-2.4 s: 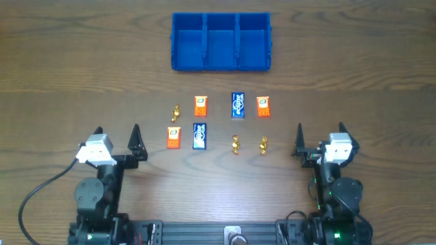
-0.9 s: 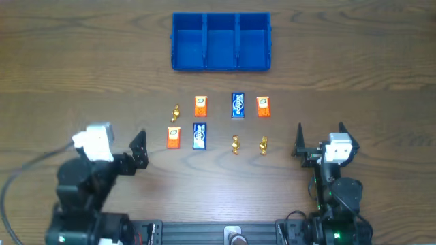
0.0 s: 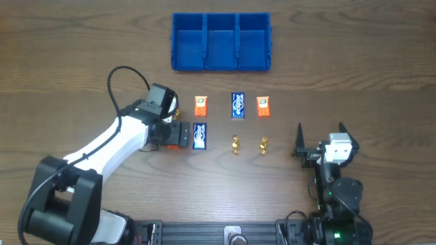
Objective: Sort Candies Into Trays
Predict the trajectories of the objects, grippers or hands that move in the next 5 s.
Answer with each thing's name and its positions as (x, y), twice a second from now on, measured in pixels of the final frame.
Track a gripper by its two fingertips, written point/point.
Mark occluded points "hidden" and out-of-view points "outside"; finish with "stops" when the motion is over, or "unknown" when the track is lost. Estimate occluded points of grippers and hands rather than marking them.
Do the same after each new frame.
orange Tic Tac box: (174, 137) (174, 137) (174, 137) hidden hidden (186, 53) stops
robot's left gripper: (159, 131)/(187, 134) (164, 134)/(181, 136) (169, 134)/(179, 134) (181, 45)/(193, 45) (182, 28)/(193, 28) (187, 34)/(212, 35) (193, 103)/(216, 103) (198, 109)/(210, 109) (197, 95)/(206, 95) (177, 30)/(188, 29) (177, 36)/(195, 35)

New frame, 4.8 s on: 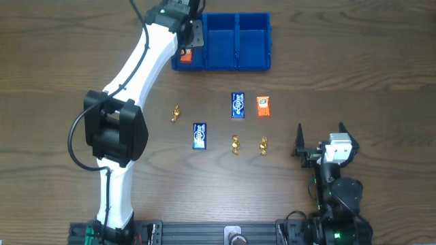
orange Tic Tac box: (263, 106) (263, 106) (263, 106) (263, 106) (263, 106) hidden (192, 34) (198, 51) (199, 54) stops
robot's left gripper: (183, 36)/(193, 36) (186, 32)/(208, 31) (268, 87)/(291, 90) (257, 103)/(277, 103) (260, 105)/(269, 104) (225, 27)/(237, 25) (181, 31)/(192, 30) (174, 33)/(196, 32) (99, 36)/(130, 31) (85, 108)/(126, 110) (111, 123)/(147, 128)

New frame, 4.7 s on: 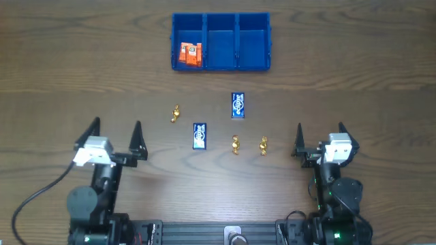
robot's left gripper: (100, 117)/(139, 121) (111, 124)/(147, 128) stops
robot's right gripper: (301, 124)/(338, 122) (301, 124)/(338, 122) (301, 124)/(338, 122) (304, 116)/(341, 118) (225, 90)/(260, 84) (188, 134)/(219, 132) (194, 138)/(207, 139) (201, 121)/(212, 121) (218, 23)/(229, 23) (210, 30)/(227, 29) (215, 55)/(240, 54)

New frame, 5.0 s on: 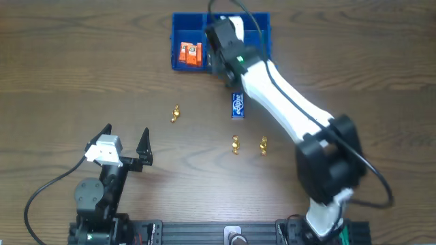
blue Eclipse mint tin: (238, 105) hidden hidden hidden hidden hidden hidden (228, 52) stops
robot's right gripper: (215, 55)/(240, 54) (227, 102)/(250, 104) (232, 106)/(241, 107) (214, 44)/(225, 45) (219, 28)/(228, 29) (215, 29)/(228, 30) (196, 56)/(214, 54) (167, 100)/(185, 98) (172, 110)/(186, 109) (172, 112)/(183, 112) (175, 114)/(179, 114)

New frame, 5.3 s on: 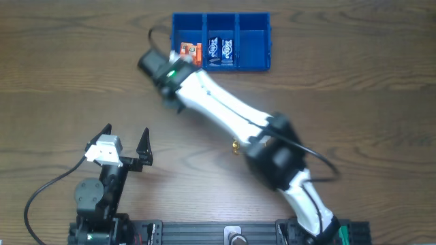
gold-wrapped candy: (236, 145) (236, 145) (236, 145) (236, 145) (236, 145) hidden hidden hidden hidden (253, 47) hidden
robot's right gripper: (185, 94)/(190, 94) (255, 20)/(260, 20) (246, 33)/(259, 34) (228, 73)/(250, 73) (225, 135)/(244, 135) (230, 142)/(245, 143) (234, 144)/(237, 144) (235, 106)/(239, 106) (254, 19)/(258, 19) (248, 31)/(263, 32) (254, 120)/(272, 120)

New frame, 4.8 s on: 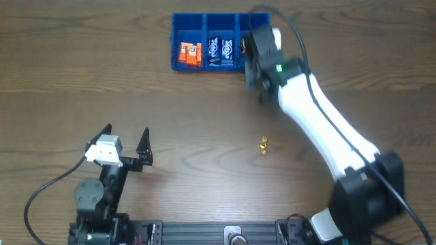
gold-wrapped candy: (264, 146) hidden hidden hidden hidden hidden (255, 39) stops
robot's right gripper: (254, 76)/(272, 76) (258, 141)/(275, 142) (257, 145)/(269, 146) (257, 134)/(261, 134) (260, 15)/(264, 15) (248, 27)/(264, 28) (288, 3)/(326, 7) (326, 98)/(367, 105) (308, 119)/(347, 120) (299, 124)/(337, 122) (299, 124)/(337, 122)

